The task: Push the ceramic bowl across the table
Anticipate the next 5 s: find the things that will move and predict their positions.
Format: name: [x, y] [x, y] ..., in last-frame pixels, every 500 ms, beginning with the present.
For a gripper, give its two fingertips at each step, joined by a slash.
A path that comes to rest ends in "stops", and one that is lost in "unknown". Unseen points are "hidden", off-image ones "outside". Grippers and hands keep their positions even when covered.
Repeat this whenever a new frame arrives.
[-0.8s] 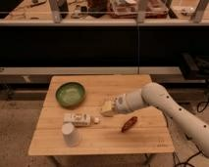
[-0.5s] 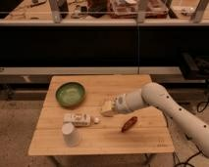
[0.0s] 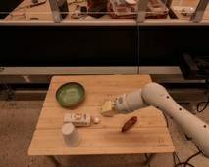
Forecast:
green ceramic bowl: [71, 95] [71, 95] [71, 95] [71, 95] [71, 95] [71, 95] [71, 95] [71, 95] [71, 95] [71, 95] [77, 94]
robot's right gripper: [102, 114]/[100, 113] [102, 114]/[100, 113] [102, 114]/[100, 113] [99, 109]/[97, 109] [85, 90]/[82, 90] [84, 83]/[82, 83] [80, 88]/[78, 88] [75, 89]/[73, 90] [74, 92]/[71, 92] [76, 94]/[74, 94] [84, 96]/[82, 96]

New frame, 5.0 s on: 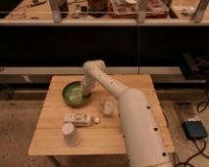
green ceramic bowl: [77, 94] [87, 93] [98, 94] [109, 96] [115, 98] [117, 98] [117, 98] [121, 99] [128, 100] [133, 101] [135, 102]
small white rectangular packet: [108, 109] [108, 109] [109, 110] [112, 113] [113, 116] stops
robot's right gripper: [84, 96]/[82, 96] [94, 96]/[92, 96] [105, 98]/[102, 98] [116, 102]/[114, 101] [121, 103]/[119, 103] [122, 103]/[120, 102] [121, 98]/[119, 97] [126, 101]/[124, 100] [136, 105]/[134, 104] [143, 108]/[140, 107] [142, 111]/[140, 110]

